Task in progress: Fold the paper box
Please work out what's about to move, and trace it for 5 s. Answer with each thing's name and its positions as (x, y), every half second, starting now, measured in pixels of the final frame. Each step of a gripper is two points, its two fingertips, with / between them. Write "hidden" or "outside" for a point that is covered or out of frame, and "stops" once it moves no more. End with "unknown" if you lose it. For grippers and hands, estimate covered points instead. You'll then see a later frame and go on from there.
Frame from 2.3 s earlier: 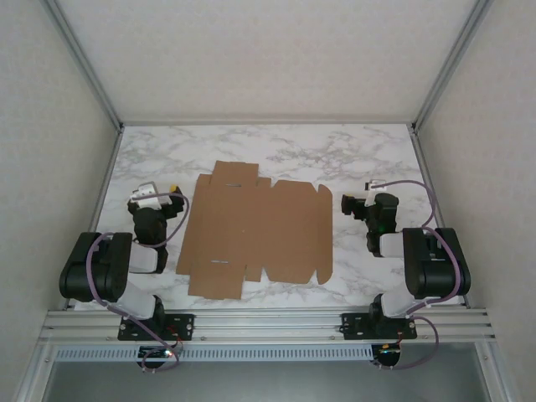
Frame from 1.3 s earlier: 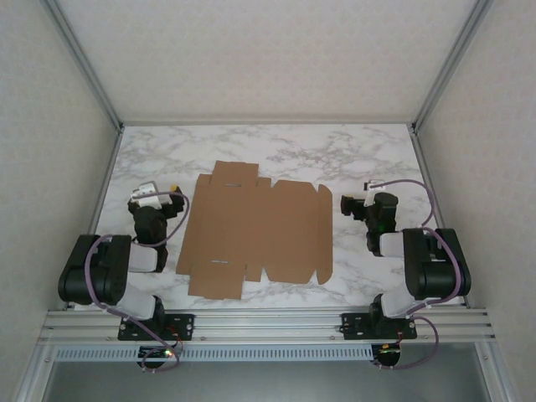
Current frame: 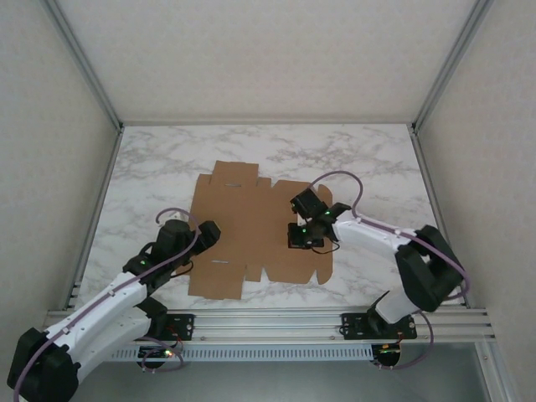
brown cardboard box blank: (253, 229) (267, 217) (277, 210) (280, 210) (286, 207) (290, 203) stops
robot's left gripper: (193, 240)/(213, 227) (185, 237)/(208, 222) (191, 238)/(214, 223) (199, 220)/(219, 205) (225, 232)/(246, 223) (233, 230)/(252, 220) (233, 230)/(252, 220) (234, 230)/(252, 220) (234, 230)/(253, 220) (230, 231)/(249, 220) (213, 230)/(227, 213)
robot's right gripper: (292, 244)/(292, 244) (297, 234)/(297, 234) (298, 217)/(321, 219) (297, 225)/(314, 227) (306, 220)/(324, 223) (304, 219)/(324, 225) (293, 235)/(305, 240) (288, 244)/(299, 249) (286, 246)/(292, 250) (288, 245)/(288, 245) (290, 236)/(290, 236)

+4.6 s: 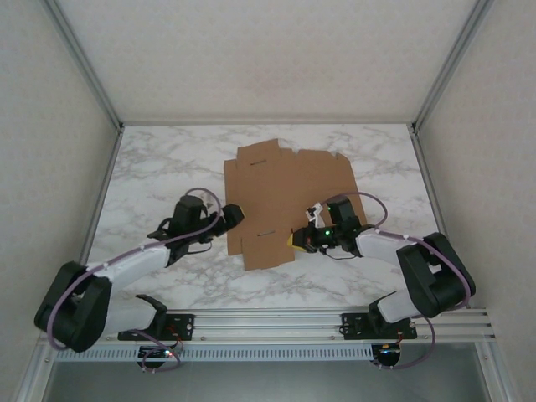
brown cardboard box blank: (290, 199) (291, 200) (293, 200) (293, 200) (291, 197) (278, 189) (248, 173) (228, 164) (245, 181) (256, 192) (261, 194)
robot's left gripper: (222, 226)/(241, 214) (214, 230)/(226, 213) (229, 221)/(234, 205) (236, 216)/(237, 209) (237, 209)/(237, 208) (221, 180)/(222, 180) (164, 119)/(165, 118) (269, 175)/(270, 175) (292, 213)/(293, 212) (297, 219)/(297, 219) (307, 222)/(308, 222)
robot's right gripper: (289, 243)/(289, 243) (291, 235)/(291, 235) (292, 235)/(292, 235) (293, 234)/(293, 234) (294, 232)/(295, 233) (306, 224)/(325, 234) (317, 216)/(342, 224) (325, 221)/(353, 229) (339, 211)/(363, 225) (321, 199)/(335, 217) (316, 189)/(332, 205)

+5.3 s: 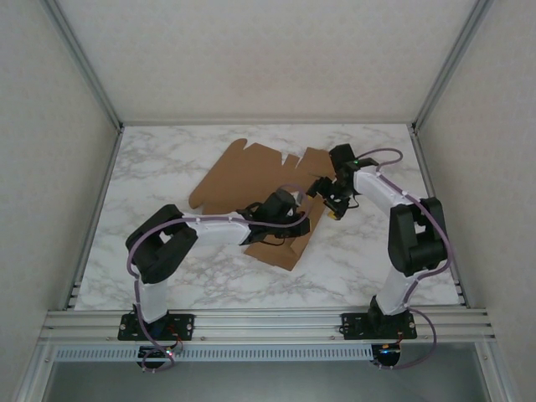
brown cardboard box blank: (264, 196) (265, 197) (265, 197) (266, 199) (268, 208) (271, 217) (279, 222) (281, 220) (276, 218) (261, 222) (257, 224)
robot's left gripper: (309, 226)/(309, 226) (311, 231)/(311, 231) (310, 234)/(311, 234) (310, 229)/(317, 231) (275, 185)/(281, 185) (245, 215)/(248, 213) (251, 225)/(251, 225) (252, 223)/(252, 223) stops
robot's right gripper: (311, 199)/(328, 214) (312, 208)/(323, 215) (317, 215)/(322, 218) (323, 220)/(323, 220) (322, 213)/(323, 213) (324, 206)/(324, 205) (330, 206)/(331, 206) (329, 199)/(329, 199) (314, 192)/(314, 192) (275, 195)/(276, 195) (254, 205)/(254, 205)

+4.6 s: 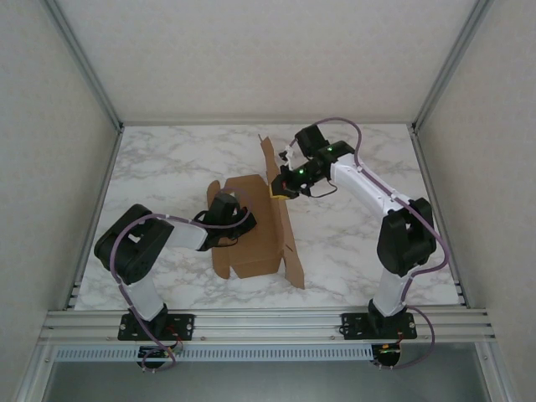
brown cardboard box blank: (258, 224) (257, 224) (257, 223) (266, 220) (269, 219) (263, 219) (260, 219) (255, 219) stops
robot's left gripper: (254, 221)/(254, 221) (253, 221)/(253, 221) (249, 222)/(249, 222) (248, 224)/(248, 224) (247, 224)/(247, 224) (247, 224)/(247, 224) (246, 224)/(246, 224) (244, 216)/(246, 214) (244, 199)/(248, 192) (255, 176)/(258, 169) (261, 175)/(266, 170)
robot's right gripper: (272, 196)/(272, 196) (249, 207)/(249, 208) (257, 202)/(258, 202) (295, 192)/(295, 192) (310, 190)/(310, 190) (278, 198)/(292, 192) (274, 193)/(288, 194) (266, 191)/(276, 194) stops

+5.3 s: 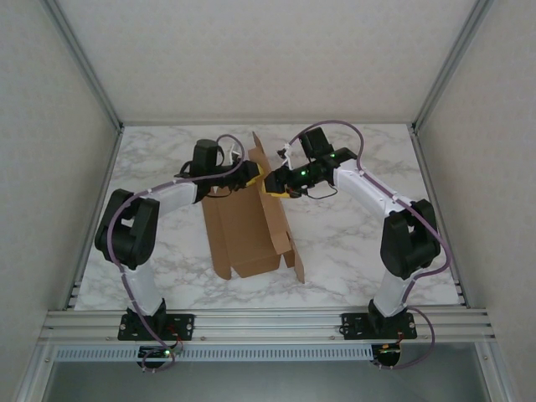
brown cardboard box blank: (254, 218) (254, 215) (254, 213) (253, 215) (249, 220) (245, 222) (243, 218) (242, 215) stops
robot's left gripper: (261, 176)/(263, 173) (255, 170)/(255, 170) (252, 157)/(252, 157) (232, 167)/(232, 166) (224, 175)/(224, 174) (218, 182)/(218, 181) (216, 181)/(216, 181) (217, 176)/(217, 176) stops
robot's right gripper: (264, 192)/(273, 194) (273, 183)/(286, 185) (293, 188)/(305, 190) (300, 201)/(308, 201) (289, 251)/(289, 251) (291, 256)/(291, 256) (295, 242)/(295, 242) (299, 211)/(310, 212) (289, 167)/(308, 176) (280, 174)/(298, 184) (276, 173)/(281, 177)

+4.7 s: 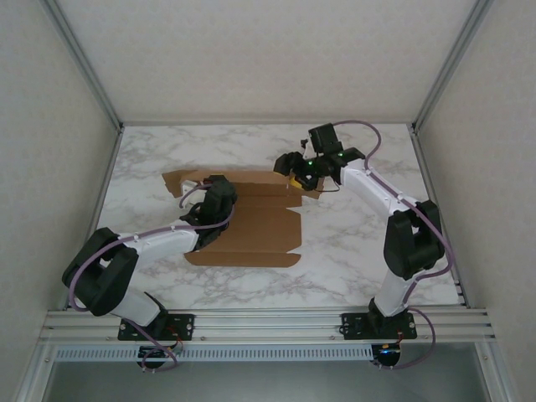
robot's right gripper: (276, 172)/(290, 182) (274, 172)/(285, 181) (304, 189)/(307, 191) (306, 207)/(306, 207) (298, 199)/(305, 202) (287, 191)/(293, 194) (273, 192)/(278, 194) (277, 196)/(283, 198) (292, 181)/(308, 184) (335, 150)/(351, 159) (331, 163)/(341, 169)

